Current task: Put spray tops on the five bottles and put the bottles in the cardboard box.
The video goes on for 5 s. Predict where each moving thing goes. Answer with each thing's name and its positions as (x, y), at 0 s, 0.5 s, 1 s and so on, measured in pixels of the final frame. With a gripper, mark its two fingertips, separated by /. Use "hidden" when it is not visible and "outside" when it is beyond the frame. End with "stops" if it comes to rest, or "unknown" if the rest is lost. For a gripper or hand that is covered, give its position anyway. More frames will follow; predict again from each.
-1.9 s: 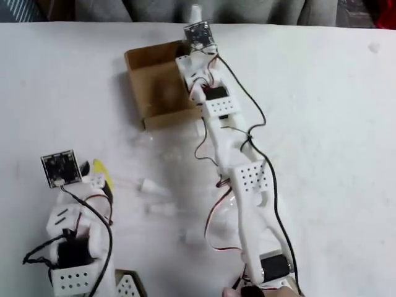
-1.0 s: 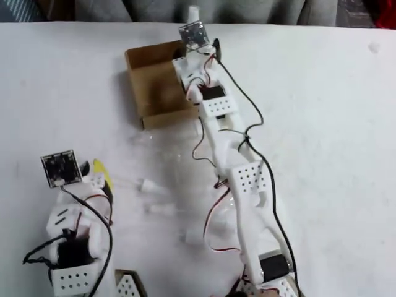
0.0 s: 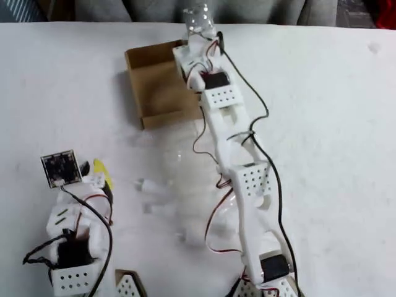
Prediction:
cardboard box: (174, 84) (174, 84) (174, 84) (174, 84) (174, 84) (173, 83) (173, 82) (172, 82) (172, 82) (171, 84) (168, 90)
clear bottle with spray top: (193, 43) (193, 43) (193, 43) (193, 43) (193, 43) (193, 42) (192, 40) (191, 39) (191, 39) (189, 41) (184, 47)
right gripper: (187, 42)/(220, 33) (199, 57)/(226, 50) (233, 68)/(256, 64) (221, 76)/(244, 71) (209, 84)/(233, 78) (206, 86)/(230, 80) (205, 85)/(230, 79) (204, 83)/(228, 78) (203, 85)/(222, 80) (204, 88)/(217, 84) (209, 94)/(215, 92)

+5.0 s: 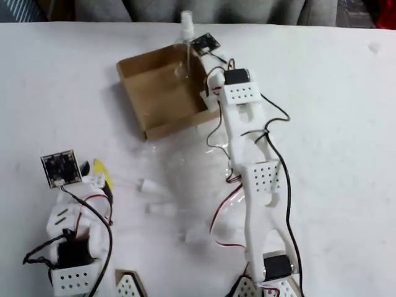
cardboard box: (168, 90) (173, 98) (195, 100) (212, 102) (214, 105) (217, 107) stops
clear bottle with spray top: (184, 47) (187, 53) (212, 58) (226, 58) (235, 64) (244, 71) (252, 77) stops
clear plastic bottle: (170, 144) (174, 153) (178, 159) (179, 160) (179, 161) (178, 161) (177, 161) (177, 163) (177, 164) (177, 164) (175, 161)
clear plastic bottle: (196, 158) (200, 165) (207, 170) (210, 173) (210, 176) (209, 178) (208, 181) (208, 182) (208, 183) (207, 183) (200, 182)
clear plastic bottle: (202, 184) (207, 188) (213, 194) (217, 198) (216, 201) (216, 204) (216, 207) (216, 207) (215, 208) stops
clear plastic bottle: (236, 205) (240, 206) (247, 209) (251, 212) (251, 213) (252, 215) (253, 217) (253, 217) (253, 217) (253, 217) (253, 213)
white spray top: (155, 209) (155, 209) (155, 210) (155, 212) (153, 217) (152, 222) (151, 227) stops
white spray top: (188, 236) (188, 236) (188, 236) (188, 236) (187, 239) (187, 243) (186, 246) stops
right gripper: (209, 94)/(215, 92) (213, 101)/(219, 98) (235, 105)/(241, 103) (251, 107)/(257, 106) (252, 114)/(259, 113) (254, 121)/(261, 121) (255, 128)/(262, 129) (257, 127)/(272, 127) (248, 144)/(265, 141) (223, 189)/(235, 176) (215, 190)/(225, 175)

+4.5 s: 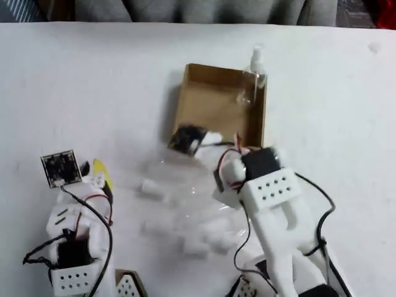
clear plastic bottle: (177, 164) (175, 161) (173, 158) (171, 155) (170, 152) stops
clear plastic bottle: (207, 183) (200, 182) (194, 181) (186, 180) (171, 176) (157, 175) (144, 175) (132, 175) (123, 177) (118, 179) (117, 180)
clear plastic bottle: (214, 209) (212, 209) (211, 209) (209, 208) (205, 204) (204, 200) (204, 196) (204, 192) stops
clear plastic bottle: (253, 217) (253, 213) (254, 210) (253, 206) (249, 203) (247, 201) (246, 200) stops
white spray top: (147, 186) (147, 187) (147, 187) (147, 188) (146, 188) hidden hidden hidden hidden (155, 198) (155, 198)
left gripper: (87, 161)/(96, 159) (87, 161)/(96, 159) (87, 161)/(96, 159) (87, 161)/(96, 159) (86, 161)/(95, 159) (79, 162)/(87, 159) (67, 162)/(75, 158) (54, 162)/(63, 158) (62, 160)/(70, 155) (82, 155)/(90, 151) (84, 156)/(93, 151)
right gripper: (223, 189)/(235, 176) (215, 190)/(225, 175) (207, 191)/(215, 173) (197, 191)/(204, 170) (180, 186)/(188, 165) (161, 184)/(172, 163) (142, 183)/(157, 164) (123, 182)/(142, 165) (128, 185)/(148, 168) (147, 190)/(166, 171) (148, 199)/(164, 182)

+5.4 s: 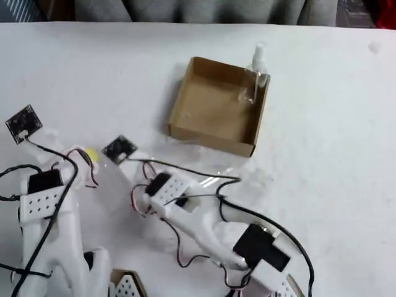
clear plastic bottle: (114, 182) (118, 179) (124, 171) stops
white spray top: (155, 198) (157, 195) (176, 201) (269, 201) (317, 206) (321, 207) (317, 211) (316, 211) (314, 210) (314, 210) (310, 195)
right gripper: (145, 204)/(156, 190) (155, 199)/(163, 190) (184, 207)/(191, 196) (273, 206)/(278, 195) (331, 210)/(334, 198) (340, 212)/(344, 200) (344, 209)/(350, 218) (335, 208)/(340, 219) (328, 206)/(334, 217) (325, 206)/(332, 217) (325, 186)/(333, 196)

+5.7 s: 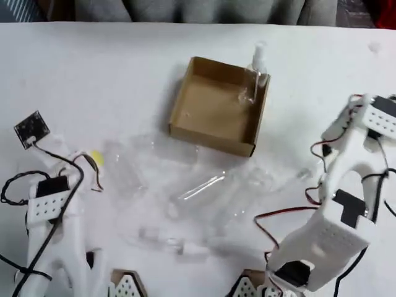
left gripper: (88, 157)/(98, 152) (88, 157)/(98, 152) (88, 157)/(98, 152) (97, 159)/(111, 155) (106, 164)/(132, 155) (105, 168)/(138, 154) (103, 167)/(132, 154) (104, 164)/(130, 155) (111, 155)/(138, 155) (111, 160)/(149, 156) (112, 162)/(146, 151)
right gripper: (324, 158)/(333, 167) (307, 159)/(319, 170) stops

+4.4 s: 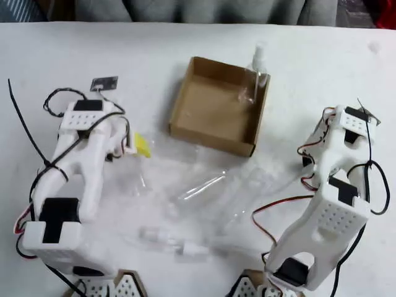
clear plastic bottle: (128, 166) (129, 166) (129, 166) (129, 166) (127, 166) (118, 156) (130, 144) (142, 137) (153, 146) (157, 152) (157, 153)
white spray top: (304, 172) (304, 172) (304, 172) (304, 172) (304, 172) (325, 158) (302, 125) (277, 91) (245, 58) (207, 47) (180, 56)
left gripper: (111, 159)/(149, 157) (111, 162)/(147, 152) (113, 161)/(144, 151) (114, 161)/(147, 152) (113, 161)/(140, 153) (104, 133)/(128, 126) (117, 130)/(147, 129) (130, 129)/(164, 135) (142, 136)/(174, 145) (149, 140)/(180, 151) (150, 142)/(180, 154)
right gripper: (306, 161)/(318, 171) (306, 161)/(318, 171) (306, 161)/(318, 171) (306, 161)/(318, 171) (306, 161)/(318, 171) (325, 139)/(340, 147) (295, 113)/(315, 117) (264, 86)/(289, 86) (230, 51)/(258, 50) (190, 37)/(221, 35) (163, 46)/(192, 42)

